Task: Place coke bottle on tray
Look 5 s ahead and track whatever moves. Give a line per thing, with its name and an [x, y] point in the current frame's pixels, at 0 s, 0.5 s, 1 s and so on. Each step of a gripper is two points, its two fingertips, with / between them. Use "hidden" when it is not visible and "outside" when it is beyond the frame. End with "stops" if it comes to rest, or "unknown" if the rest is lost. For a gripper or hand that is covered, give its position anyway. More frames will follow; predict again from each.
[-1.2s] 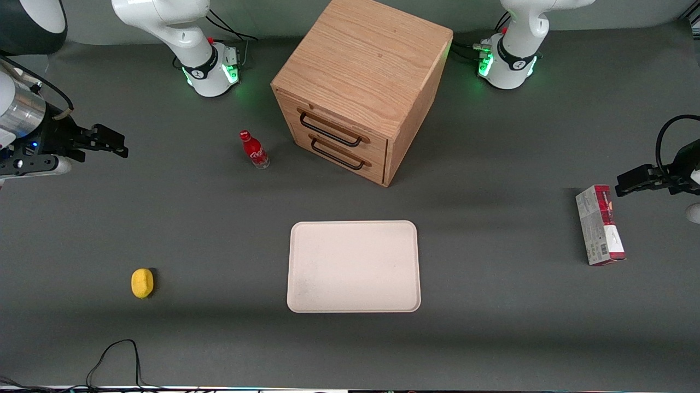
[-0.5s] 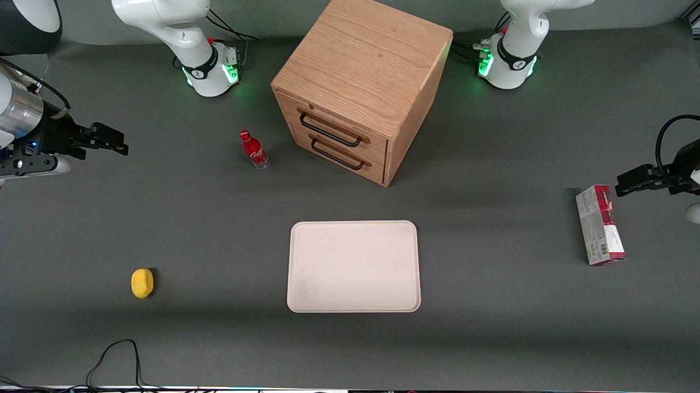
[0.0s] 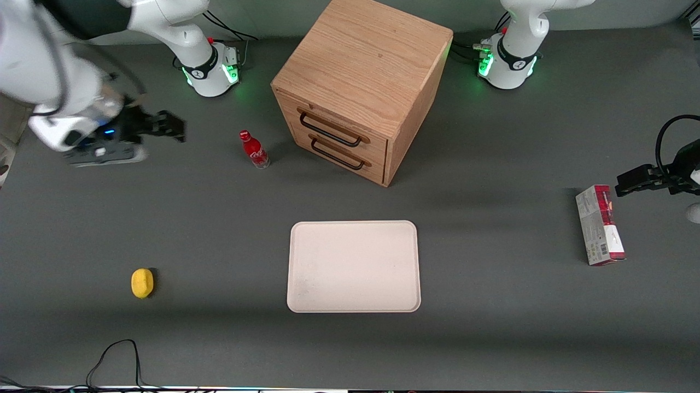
red coke bottle: [255, 151] [255, 151] [255, 151] [255, 151] [255, 151] [255, 151] [250, 152] [240, 153] [197, 165] [235, 225] [263, 256]
gripper: [145, 141]/[184, 138] [193, 126]/[232, 123] [212, 136]/[245, 133] [228, 138]/[258, 135] [232, 137]/[260, 134] [235, 136]/[259, 133] [243, 136]/[252, 135] [224, 136]/[235, 136] [175, 148]/[189, 149] [212, 212]/[225, 214] [251, 255]/[263, 258]

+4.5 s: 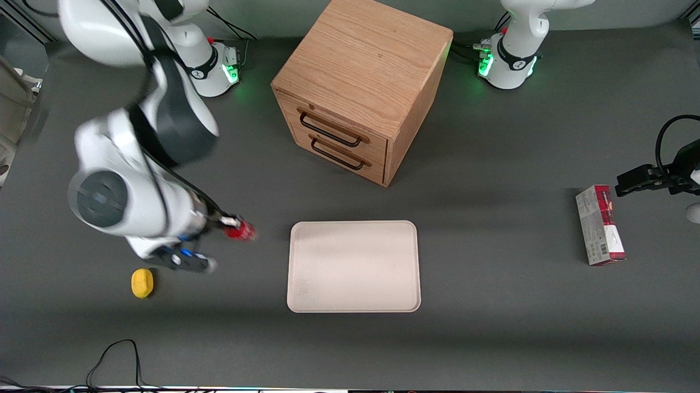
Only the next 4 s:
red coke bottle: [238, 229] [265, 258] [287, 280] [297, 285] stops
gripper: [219, 218]/[232, 220] [252, 256]/[264, 260] [277, 267]/[287, 271] [285, 271]/[296, 275] [279, 270]/[300, 279] [263, 262]/[294, 275] [184, 238]/[219, 244] [133, 175]/[168, 174] [112, 150]/[148, 147]

